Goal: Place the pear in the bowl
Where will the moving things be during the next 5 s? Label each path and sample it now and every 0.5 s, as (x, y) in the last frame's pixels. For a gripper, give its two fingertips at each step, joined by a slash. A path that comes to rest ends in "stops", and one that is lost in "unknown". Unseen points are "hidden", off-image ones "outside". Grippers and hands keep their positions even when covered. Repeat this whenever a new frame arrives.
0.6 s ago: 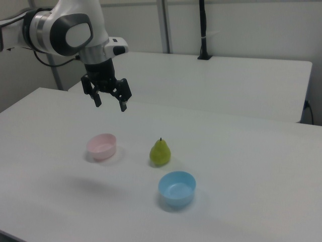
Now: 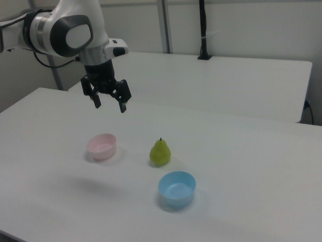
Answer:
green pear: (160, 153) (160, 153) (160, 153) (160, 153) (160, 153) (160, 153) (160, 153) (160, 152) (157, 147) (153, 135) (129, 119)
gripper: (123, 111)/(100, 107) (123, 111)/(100, 107) (124, 110)/(100, 108) (132, 110)/(106, 111) (146, 119)/(119, 119) (163, 128)/(138, 127) (173, 141)/(151, 138) (171, 152)/(150, 149) (168, 153)/(151, 150) (165, 139)/(148, 138) (140, 121)/(121, 120)

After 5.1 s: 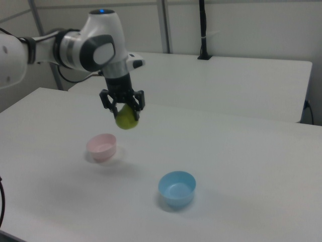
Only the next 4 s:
green pear: (127, 117) (115, 119) (103, 120) (97, 125) (99, 133) (100, 141) stops
gripper: (137, 119)/(119, 118) (112, 115)/(95, 113) (107, 119)/(91, 116) (105, 128)/(90, 126) (109, 139)/(94, 138) (111, 141)/(94, 140) (112, 133)/(93, 131) (115, 113)/(97, 111) (116, 105)/(96, 100)

